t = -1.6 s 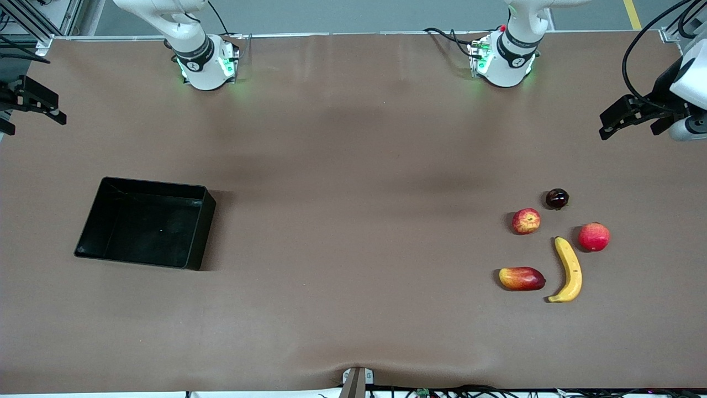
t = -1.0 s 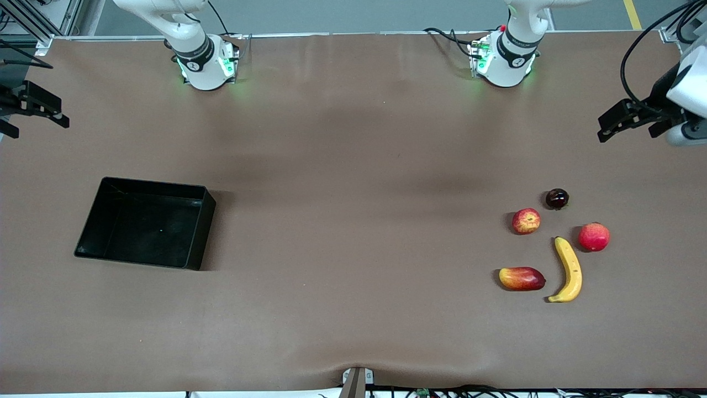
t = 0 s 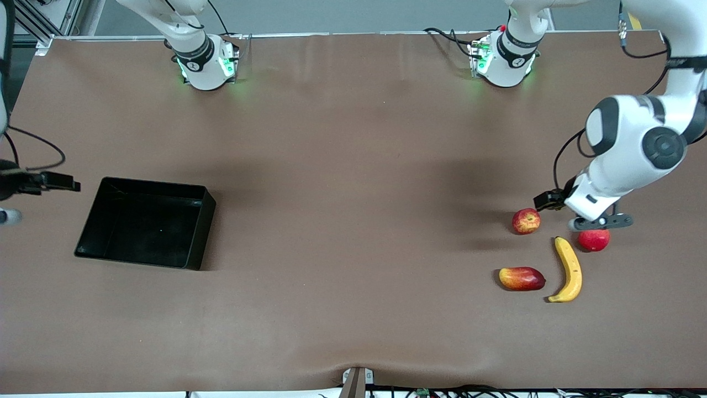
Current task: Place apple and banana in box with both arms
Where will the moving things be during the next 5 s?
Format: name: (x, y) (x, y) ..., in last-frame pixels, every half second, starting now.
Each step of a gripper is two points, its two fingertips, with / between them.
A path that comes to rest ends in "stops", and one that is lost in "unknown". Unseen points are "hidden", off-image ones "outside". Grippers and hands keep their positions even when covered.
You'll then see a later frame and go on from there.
black box: (146, 223) (146, 223) (146, 223) (145, 222) (142, 216) (192, 211) (272, 211) (333, 212) (363, 216) stops
red-yellow apple: (527, 221) (527, 221) (527, 221) (529, 221) (537, 218) (528, 211) (492, 205) (459, 203) (440, 208) (424, 214) hidden
robot's left gripper: (538, 209)/(570, 207) (520, 224)/(549, 224) (516, 224)/(541, 224) (520, 222)/(540, 222) (527, 218)/(549, 220) (521, 209)/(546, 210) (484, 204)/(509, 203) (439, 202)/(463, 200) (431, 208)/(454, 206) (415, 215)/(438, 213) (403, 218)/(424, 217)
robot's right gripper: (42, 192)/(78, 188) (51, 213)/(83, 214) (76, 217)/(100, 218) (94, 215)/(97, 215) (86, 211)/(88, 211) (128, 211)/(129, 211) (216, 207)/(218, 207) (287, 205)/(289, 205) (309, 211)/(314, 211) (266, 219)/(293, 221) (195, 221)/(229, 226)

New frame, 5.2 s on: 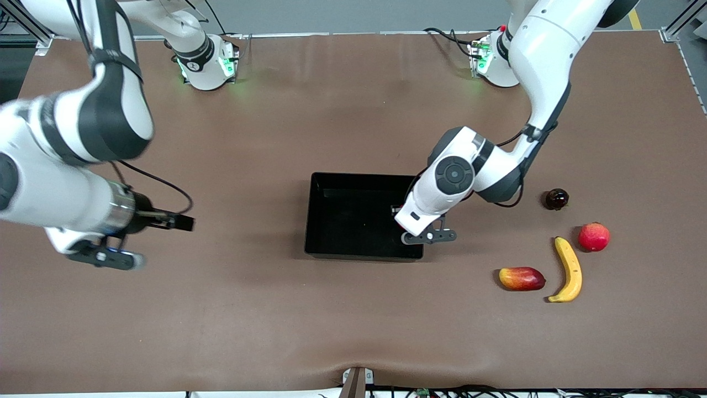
yellow banana: (569, 271) (569, 271) (569, 271) (569, 271) (569, 271) (569, 271) (570, 274) (569, 274) (545, 267) (473, 247) (401, 227)
robot's left gripper: (398, 219)/(419, 217) (381, 207)/(402, 207) (373, 205)/(395, 204) (393, 227)/(425, 222) (507, 265)/(538, 252) (557, 272)/(588, 260) (565, 277)/(589, 270) (570, 278)/(581, 275) (547, 269)/(560, 268) (446, 239)/(459, 238) (372, 218)/(383, 217)
robot's right gripper: (151, 219)/(189, 225) (47, 197)/(89, 202) outside/(38, 167) outside/(32, 157) (7, 140)/(53, 139) (9, 135)/(56, 133) (11, 136)/(58, 134) (14, 137)/(61, 135) (29, 138)/(79, 134) (18, 136)/(67, 135) (16, 135)/(65, 134)

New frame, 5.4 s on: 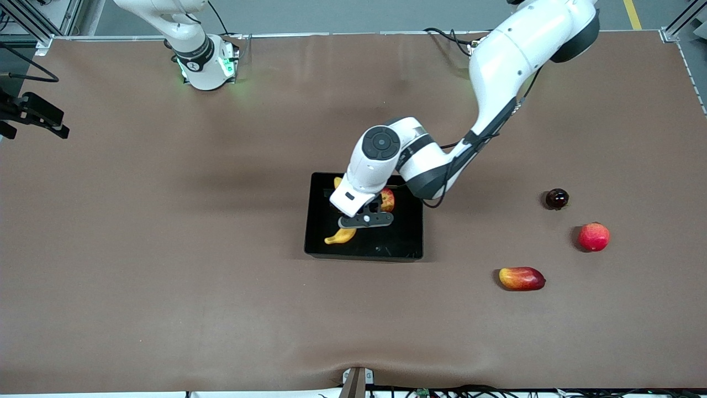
robot's left gripper: (344, 214)/(355, 213) (341, 219)/(351, 218) (341, 219)/(354, 218) (344, 232)/(376, 227) (449, 227)/(487, 211) (559, 201)/(602, 186) (604, 159)/(652, 154) (593, 133)/(640, 129) (590, 132)/(636, 128) stops

